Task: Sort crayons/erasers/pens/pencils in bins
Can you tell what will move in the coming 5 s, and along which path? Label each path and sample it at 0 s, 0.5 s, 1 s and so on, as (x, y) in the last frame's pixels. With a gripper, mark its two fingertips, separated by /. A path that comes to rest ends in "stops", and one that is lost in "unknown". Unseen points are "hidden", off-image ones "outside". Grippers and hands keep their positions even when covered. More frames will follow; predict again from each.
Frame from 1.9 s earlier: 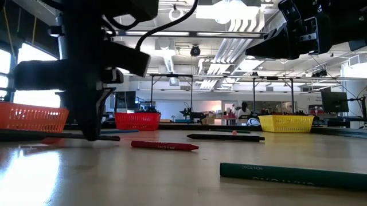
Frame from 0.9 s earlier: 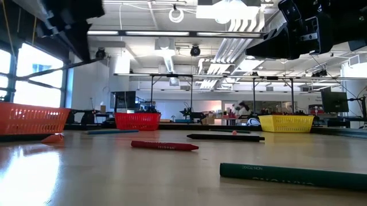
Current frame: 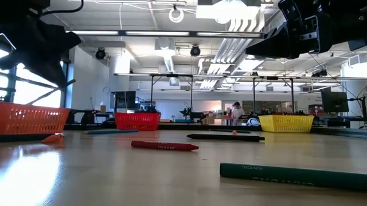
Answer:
dark pencil: (48, 95) (41, 114) (46, 113) stops
orange cap eraser: (53, 138) (53, 138) (53, 138) (53, 138) (53, 138) (53, 138) (53, 138) (59, 135) (87, 118) (135, 103) (144, 106)
robot's left gripper: (64, 86)/(64, 86) (63, 89)/(66, 88) (73, 78)/(77, 77) (120, 51)/(120, 51) (141, 73)/(141, 73) (111, 88)/(107, 87) (79, 118)/(71, 120) (73, 141)/(66, 144) (103, 118)/(103, 118) (139, 101)/(139, 101) (145, 103)/(145, 103)
robot's right gripper: (245, 51)/(245, 51) (245, 51)/(245, 51) (245, 50)/(245, 50) (242, 36)/(242, 36) (249, 46)/(249, 46) (254, 53)/(254, 53) (254, 53)/(254, 53) (255, 54)/(255, 54) (254, 54)/(254, 54) (254, 61)/(254, 61) (252, 60)/(252, 60)

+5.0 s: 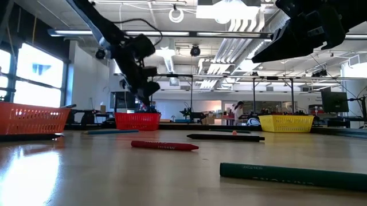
robot's left gripper: (145, 103)/(145, 103) (149, 114)/(149, 115) (147, 108)/(150, 110) (151, 81)/(152, 82) (149, 44)/(149, 43) (138, 37)/(138, 37) (131, 39)/(131, 39) (121, 41)/(121, 41) (121, 44)/(121, 44) stops
robot's right gripper: (252, 60)/(252, 60) (252, 60)/(252, 60) (252, 60)/(252, 60) (251, 59)/(251, 59) (243, 44)/(243, 44) (238, 35)/(238, 35) (219, 45)/(219, 47) (204, 87)/(208, 91) (190, 98)/(195, 101) (177, 118)/(184, 120) (183, 151)/(187, 147)

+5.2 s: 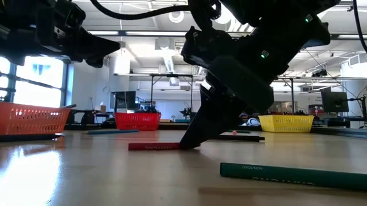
red crayon: (164, 146) (197, 144) (266, 110) hidden hidden hidden hidden hidden hidden hidden hidden
robot's left gripper: (121, 46)/(121, 46) (122, 49)/(122, 49) (122, 49)/(122, 49) (122, 49)/(122, 49) (122, 51)/(122, 51) (122, 51)/(122, 51) (122, 52)/(122, 52) (122, 54)/(122, 54) (122, 54)/(122, 54) (122, 54)/(122, 54) (118, 50)/(118, 50)
robot's right gripper: (189, 153)/(190, 151) (218, 147)/(218, 146) (274, 111)/(274, 111) outside outside outside outside outside outside (300, 1)/(300, 1) (244, 59)/(244, 59)

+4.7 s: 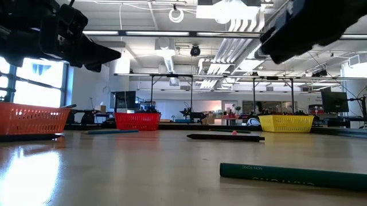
black pen: (28, 137) (28, 137) (28, 137) (28, 137) (28, 137) (28, 137) (36, 132) (47, 133) (56, 140) stops
robot's left gripper: (122, 55)/(122, 55) (113, 51)/(113, 51) (72, 82)/(70, 82) (71, 123)/(66, 123) (67, 128)/(63, 129) (62, 139)/(57, 141) (69, 135)/(68, 135) (133, 106)/(133, 106) (94, 107)/(93, 107) (67, 136)/(61, 136) (61, 144)/(58, 145)
robot's right gripper: (263, 49)/(263, 49) (245, 58)/(245, 58) (252, 55)/(252, 55) (253, 56)/(253, 56) (253, 56)/(253, 56) (253, 56)/(253, 56) (253, 57)/(253, 57) (257, 76)/(257, 76) (261, 78)/(261, 78) stops

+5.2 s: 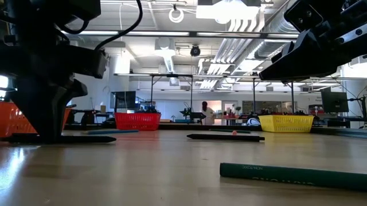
black pen: (58, 139) (73, 135) (148, 75) hidden hidden (201, 1) (202, 2) (214, 7) (241, 39) (263, 88) (281, 101)
robot's left gripper: (61, 145)/(60, 145) (80, 138)/(80, 138) (154, 83)/(154, 82) outside outside outside outside (199, 5)/outside (188, 30)/(191, 23) (188, 33)/(191, 27) (188, 33)/(191, 27)
robot's right gripper: (261, 76)/(261, 76) (262, 81)/(262, 81) (257, 81)/(257, 81) outside/(237, 4) outside outside outside outside (233, 35)/(234, 35) (255, 86)/(256, 85) (272, 99)/(272, 98)

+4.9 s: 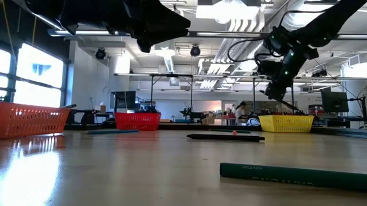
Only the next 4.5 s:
black pen: (280, 101) (283, 102) (285, 113) hidden hidden hidden hidden hidden hidden hidden
robot's left gripper: (188, 32)/(191, 27) (188, 32)/(191, 27) (189, 31)/(191, 26) (189, 31)/(191, 25) (189, 31)/(191, 25) (187, 38)/(190, 34) (173, 59)/(172, 58) (95, 58)/(91, 57) outside outside
robot's right gripper: (270, 97)/(270, 97) (274, 98)/(274, 98) (275, 108)/(275, 107) (275, 110)/(275, 109) (275, 111)/(277, 107) (256, 87)/(256, 87) (230, 58)/(230, 58) (244, 62)/(244, 62) (249, 48)/(249, 48) (250, 48)/(250, 48)

